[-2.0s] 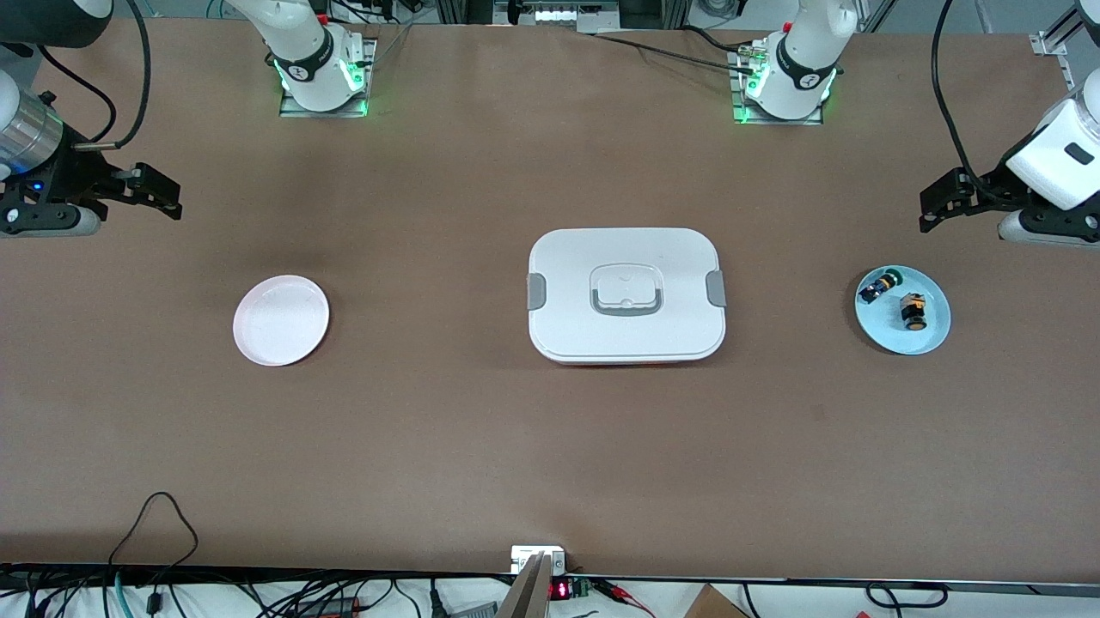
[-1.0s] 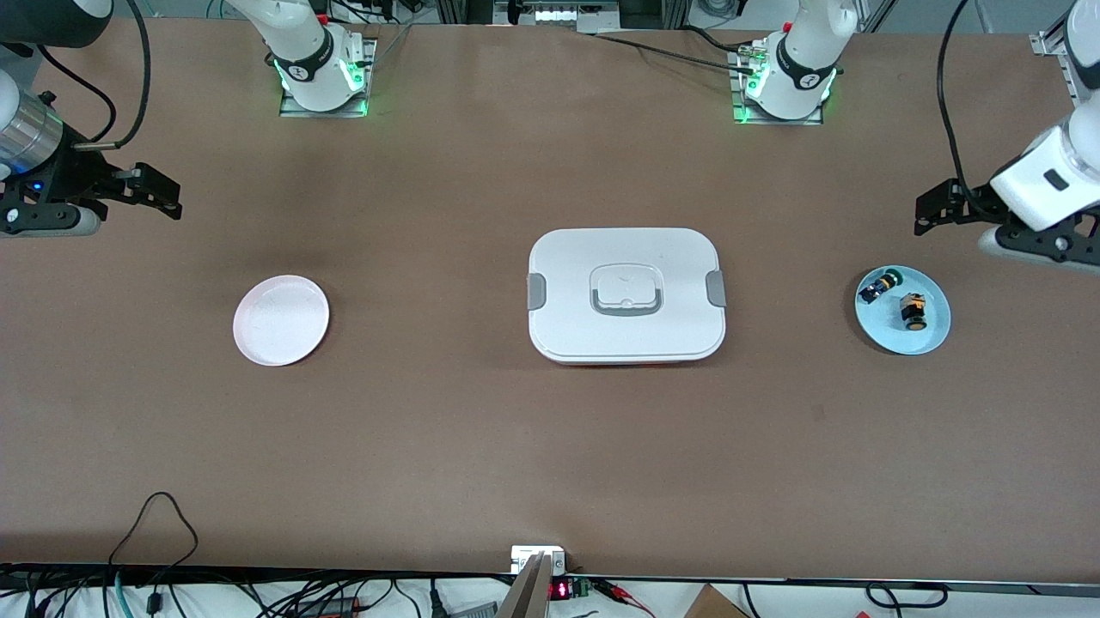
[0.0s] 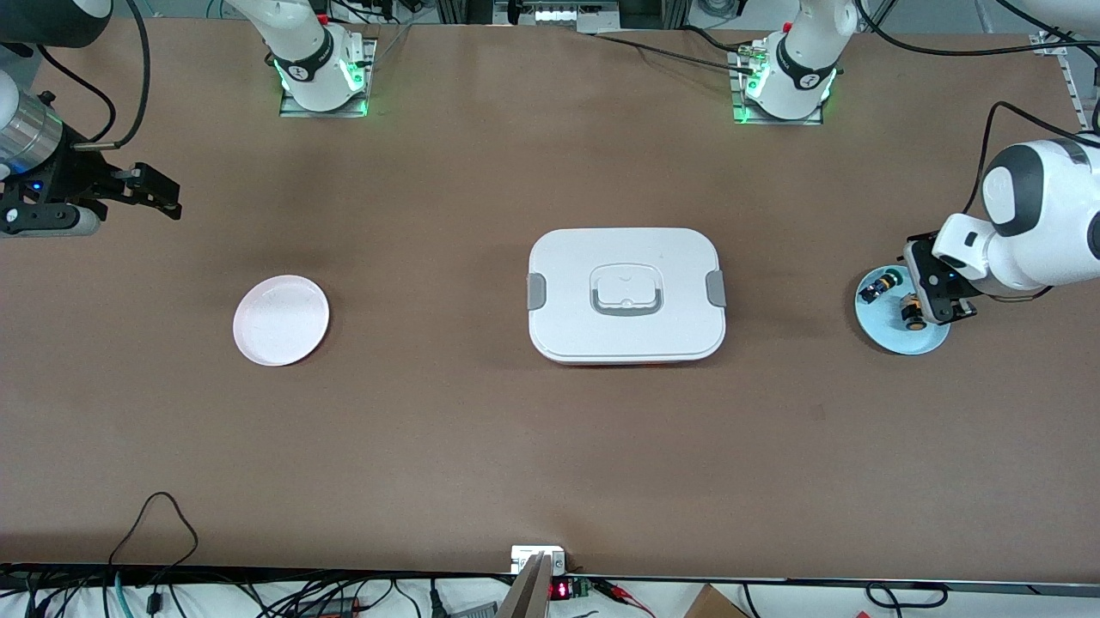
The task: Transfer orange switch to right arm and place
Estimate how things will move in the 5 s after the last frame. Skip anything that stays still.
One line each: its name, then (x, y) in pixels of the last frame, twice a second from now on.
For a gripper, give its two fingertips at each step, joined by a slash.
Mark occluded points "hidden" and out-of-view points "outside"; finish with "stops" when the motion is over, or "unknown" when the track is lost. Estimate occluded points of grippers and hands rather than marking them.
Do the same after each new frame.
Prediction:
orange switch: (913, 312) (913, 312) (913, 312) (913, 312) (913, 312) (913, 312) (913, 312) (913, 313) (903, 315) (856, 310) (753, 284)
robot's left gripper: (902, 260)/(919, 307) (921, 276)/(924, 322) (931, 281)/(932, 325) (928, 285)/(931, 328) (921, 286)/(924, 329) (915, 288)/(918, 330) (912, 289)/(915, 331) (911, 296)/(912, 329) (901, 304)/(909, 339) (852, 297)/(859, 336) (747, 263)/(745, 308)
robot's right gripper: (108, 214)/(175, 214) (108, 214)/(175, 214) (107, 214)/(175, 214) (107, 214)/(175, 213) (106, 213)/(173, 212) (111, 211)/(177, 210) (162, 219)/(223, 213) (263, 223)/(308, 209) (357, 227)/(378, 208) (439, 240)/(439, 221) (524, 235)/(524, 220)

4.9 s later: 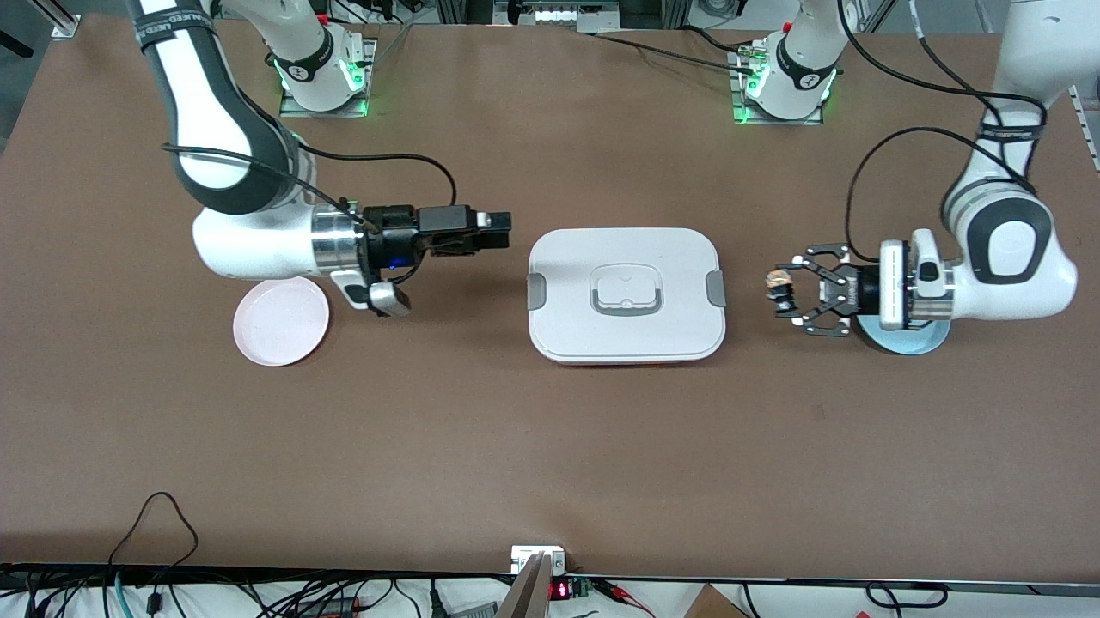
orange switch: (780, 292) (662, 258) (584, 245) (584, 245) (584, 245) (585, 245) (586, 245) (587, 245) (581, 250) (547, 261) (466, 273)
robot's left gripper: (772, 270)/(772, 313) (656, 232)/(651, 283) (576, 216)/(574, 269) (577, 217)/(576, 270) (577, 217)/(576, 271) (577, 218)/(577, 271) (578, 219)/(578, 273) (578, 219)/(578, 273) (595, 219)/(596, 287) (732, 287)/(747, 350) (845, 311)/(870, 365)
robot's right gripper: (510, 238)/(512, 222) (557, 233)/(554, 220) (571, 226)/(570, 214) (576, 229)/(577, 223) (579, 231)/(580, 226) (589, 238)/(589, 235) (592, 245)/(591, 244) (592, 246)/(592, 243) (594, 247)/(594, 243) (550, 272)/(551, 267) (471, 271)/(479, 262)

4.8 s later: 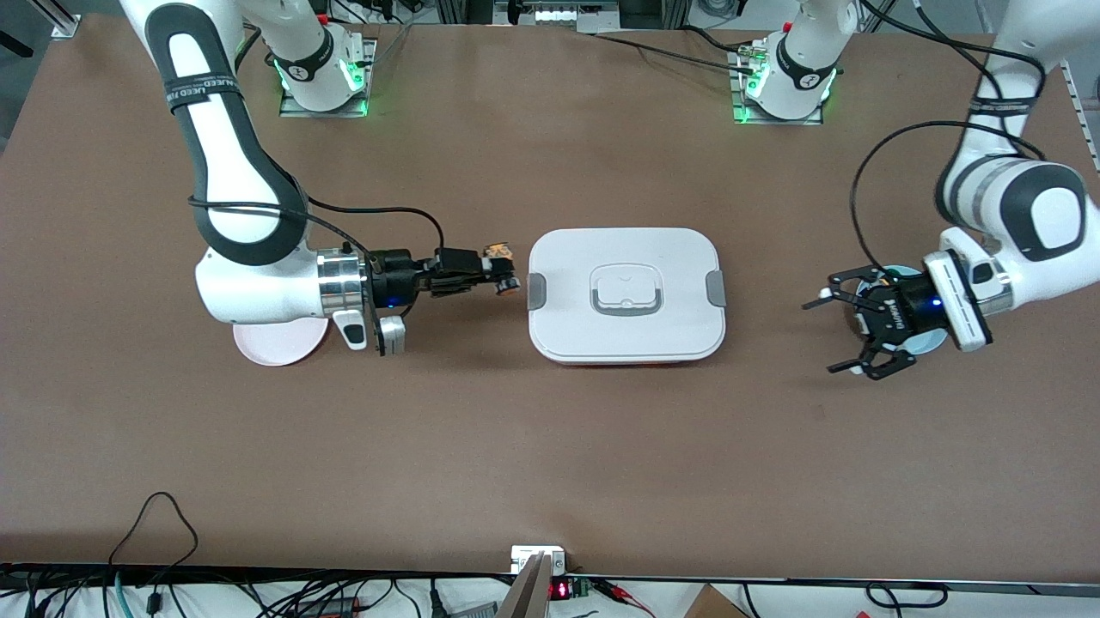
orange switch: (502, 268) (408, 281) (326, 304) (290, 316) (281, 319) stops
robot's left gripper: (806, 311)/(829, 368) (907, 304)/(935, 356) (996, 294)/(1045, 340) (997, 261)/(1062, 288) (952, 236)/(1021, 237) (950, 234)/(1016, 229) stops
robot's right gripper: (503, 272)/(508, 265) (418, 278)/(427, 266) (313, 308)/(322, 292) (282, 324)/(287, 308) (275, 325)/(279, 309) (274, 330)/(278, 309) (246, 345)/(272, 302) (232, 301)/(276, 277) (175, 266)/(235, 251) (104, 243)/(170, 242) (113, 219)/(177, 216)

